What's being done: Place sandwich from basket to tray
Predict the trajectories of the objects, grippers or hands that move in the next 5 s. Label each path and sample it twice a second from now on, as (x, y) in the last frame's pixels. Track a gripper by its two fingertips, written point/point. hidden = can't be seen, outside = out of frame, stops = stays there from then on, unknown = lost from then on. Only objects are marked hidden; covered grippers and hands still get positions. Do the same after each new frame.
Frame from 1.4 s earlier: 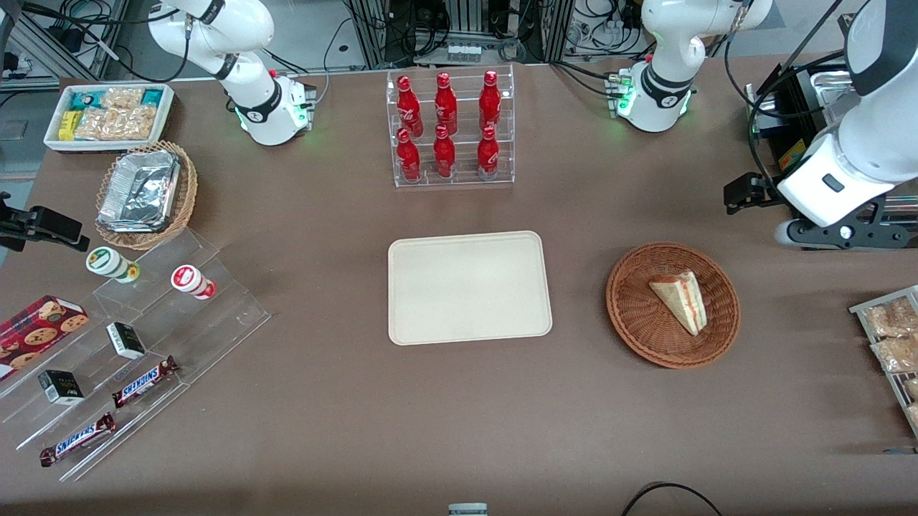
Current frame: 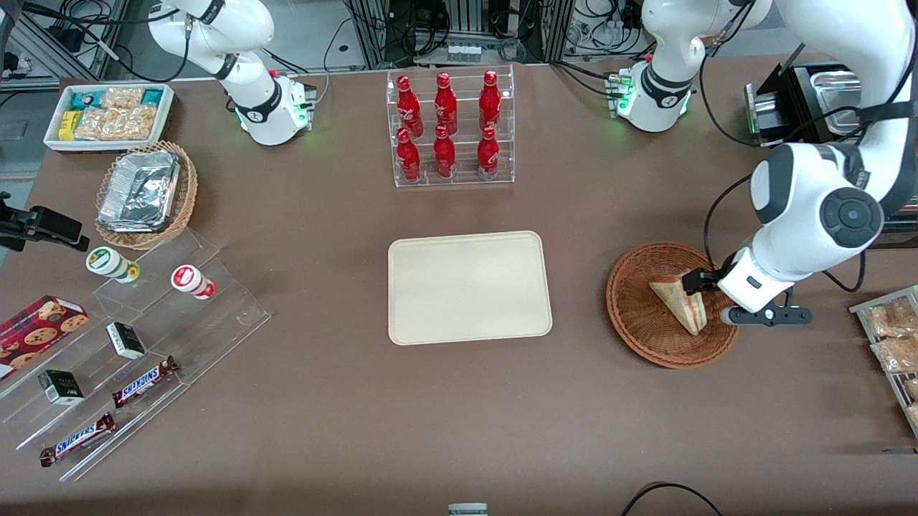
triangular sandwich: (681, 300) (681, 300) (681, 300) (681, 300) (674, 300) (643, 302) (613, 304) (564, 299) (500, 286) (477, 280) (475, 286)
gripper: (690, 291)/(736, 291) (682, 299)/(719, 282) (681, 299)/(711, 275) (675, 302)/(703, 278) (679, 296)/(693, 283) (690, 294)/(698, 287) (645, 295)/(653, 292) (558, 290)/(566, 289) (490, 275)/(497, 273) (474, 268)/(481, 267) (473, 273)/(479, 272)

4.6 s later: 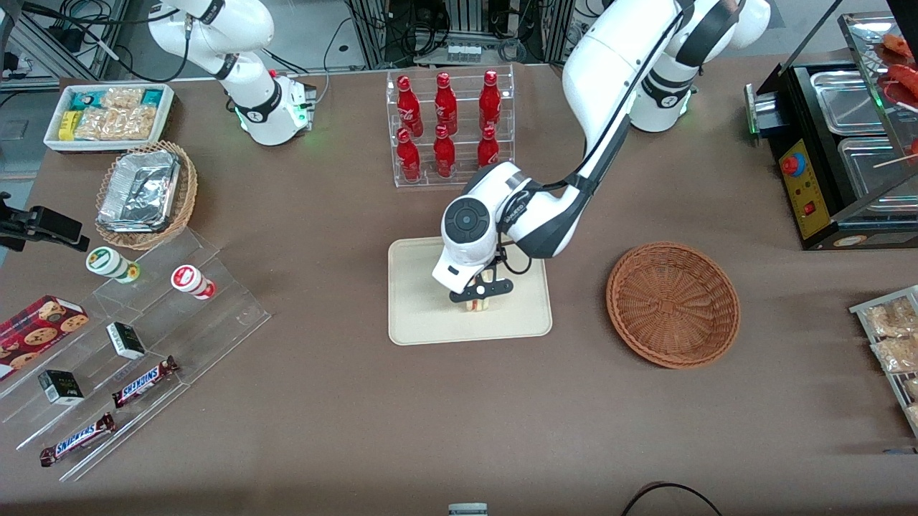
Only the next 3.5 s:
gripper: (473, 270)/(480, 268) (473, 274)/(480, 272) (468, 281)/(485, 276) (454, 287)/(493, 276) (493, 289)/(538, 282) (578, 294)/(626, 292) (657, 280)/(710, 285) (727, 242)/(784, 252)

